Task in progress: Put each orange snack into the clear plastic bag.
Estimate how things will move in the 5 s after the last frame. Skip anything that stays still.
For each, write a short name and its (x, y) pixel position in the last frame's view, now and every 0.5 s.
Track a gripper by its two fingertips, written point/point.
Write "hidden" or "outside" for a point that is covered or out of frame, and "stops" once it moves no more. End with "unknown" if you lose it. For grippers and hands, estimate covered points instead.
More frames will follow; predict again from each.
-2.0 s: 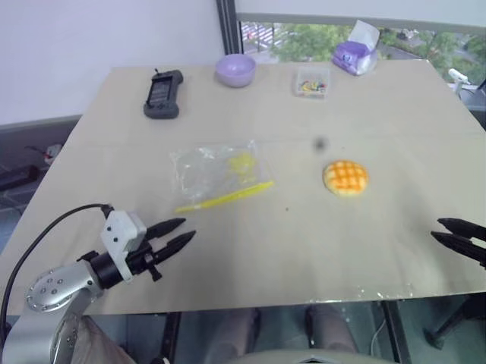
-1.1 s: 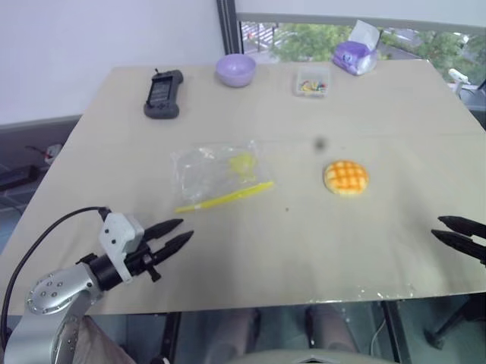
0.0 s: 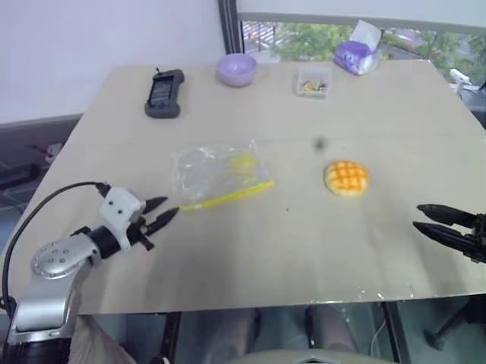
clear plastic bag with yellow zipper: (220, 175) (220, 175) (220, 175) (226, 175) (236, 168) (248, 160) (260, 152) (259, 134) (261, 131) stops
left gripper: (169, 197)/(180, 208) (159, 169)/(169, 182) (167, 181)/(178, 184) (187, 180)/(192, 182) (204, 166)/(207, 168) (220, 150)/(223, 152) (236, 134)/(238, 136) (242, 108)/(244, 111) (245, 105)/(248, 107) (249, 105)/(251, 107) (252, 106)/(254, 108)
right gripper: (416, 206)/(412, 222) (409, 200)/(405, 218) (407, 200)/(402, 218) (408, 199)/(402, 216) (397, 197)/(391, 214) (382, 194)/(376, 211) (368, 192)/(361, 208) (335, 172)/(324, 185) (313, 163)/(302, 174) (305, 159)/(295, 171) (296, 154)/(286, 165)

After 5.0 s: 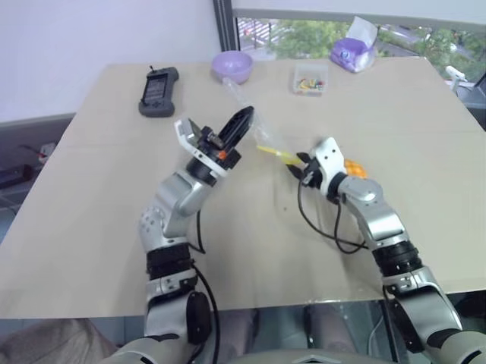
clear plastic bag with yellow zipper: (263, 130) (260, 128) (278, 135) (279, 142) (279, 142) (277, 142) (275, 144) (275, 144) (277, 144) (278, 144) (283, 140)
left gripper: (252, 106)/(254, 108) (252, 108)/(254, 110) (245, 123)/(248, 125) (274, 151)/(286, 163) (279, 158)/(293, 174) (267, 158)/(283, 177) (264, 158)/(278, 178) (262, 162)/(276, 180) (269, 165)/(275, 172) (272, 166)/(274, 168) (270, 152)/(272, 155)
right gripper: (296, 154)/(286, 165) (294, 155)/(292, 158) (322, 131)/(319, 134) (322, 131)/(320, 134) (316, 135)/(314, 138) (311, 136)/(309, 139) (311, 136)/(308, 139) (311, 136)/(308, 140) (311, 137)/(308, 140) (308, 140)/(305, 144) (322, 146)/(305, 161)

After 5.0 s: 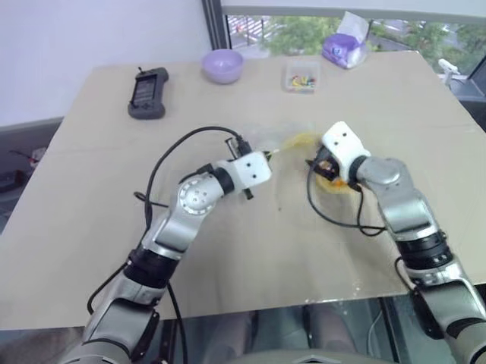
clear plastic bag with yellow zipper: (283, 140) (287, 143) (287, 144) (288, 147) (289, 149) (289, 150) (288, 144) (287, 140) (289, 141) (290, 142) (296, 144)
round orange bun: (345, 177) (345, 177) (345, 177) (345, 177) (345, 177) (345, 177) (341, 176) (339, 174) (339, 171) (345, 168) (331, 157)
left gripper: (270, 152)/(272, 155) (270, 158)/(271, 161) (271, 158)/(273, 160) (273, 159)/(275, 161) (276, 160)/(278, 163) (279, 161)/(280, 163) (271, 155)/(272, 157) (264, 150)/(266, 152) (265, 150)/(267, 152) (267, 152)/(268, 154) (277, 156)/(278, 158)
right gripper: (322, 146)/(305, 161) (337, 107)/(317, 128) (281, 155)/(279, 158) (290, 151)/(284, 163) (301, 145)/(291, 168) (311, 140)/(298, 172) (333, 155)/(314, 178) (349, 167)/(324, 181) (349, 167)/(336, 177) (358, 165)/(348, 175) (343, 153)/(334, 163)

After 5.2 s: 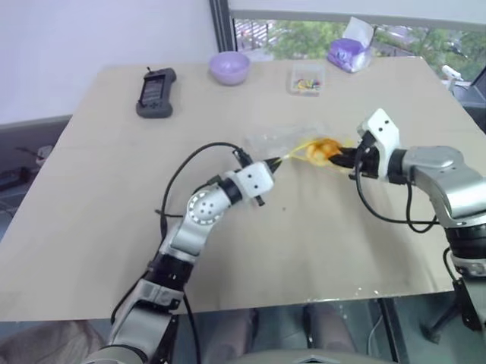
clear plastic bag with yellow zipper: (298, 145) (303, 150) (310, 153) (316, 153) (316, 153) (316, 152) (320, 146) (329, 144) (331, 153) stops
round orange bun: (325, 152) (311, 150) (302, 153) (303, 158) (303, 158) (305, 157) (310, 151) (316, 149) (316, 156) stops
left gripper: (281, 158)/(283, 160) (296, 166)/(298, 168) (304, 166)/(305, 169) (300, 160)/(301, 162) (298, 160)/(299, 162) (296, 159)/(297, 161) (292, 141)/(294, 143) (291, 125)/(293, 128) (295, 138)/(296, 140) stops
right gripper: (337, 149)/(328, 158) (325, 144)/(314, 156) (329, 141)/(314, 158) (361, 144)/(345, 167) (362, 136)/(353, 164) (353, 135)/(350, 151) (361, 127)/(360, 131) (367, 115)/(365, 125) (343, 127)/(339, 145) (309, 129)/(306, 146) (305, 131)/(303, 145)

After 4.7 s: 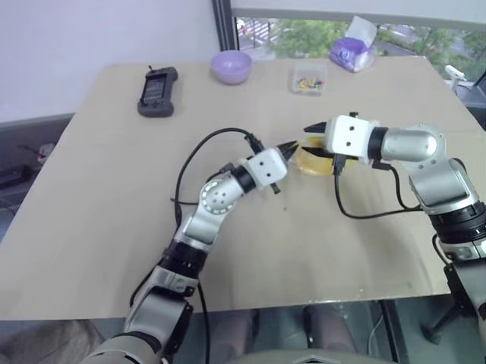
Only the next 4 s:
clear plastic bag with yellow zipper: (331, 155) (331, 155) (331, 155) (329, 155) (322, 148) (315, 142) (306, 163) (308, 174) (310, 185)
round orange bun: (317, 156) (317, 157) (317, 157) (317, 157) (312, 149) (306, 141) (305, 161) (308, 171) (311, 180)
left gripper: (297, 141)/(298, 143) (295, 138)/(297, 141) (293, 135)/(295, 138) (287, 132)/(289, 135) (279, 129)/(280, 132) (270, 126)/(272, 128) (268, 180)/(270, 182) (237, 191)/(243, 203) (205, 203)/(216, 224)
right gripper: (303, 130)/(301, 147) (306, 131)/(305, 144) (309, 132)/(308, 142) (314, 133)/(313, 140) (327, 135)/(326, 141) (341, 136)/(340, 142) (355, 182)/(353, 187) (398, 192)/(392, 204) (441, 202)/(431, 220)

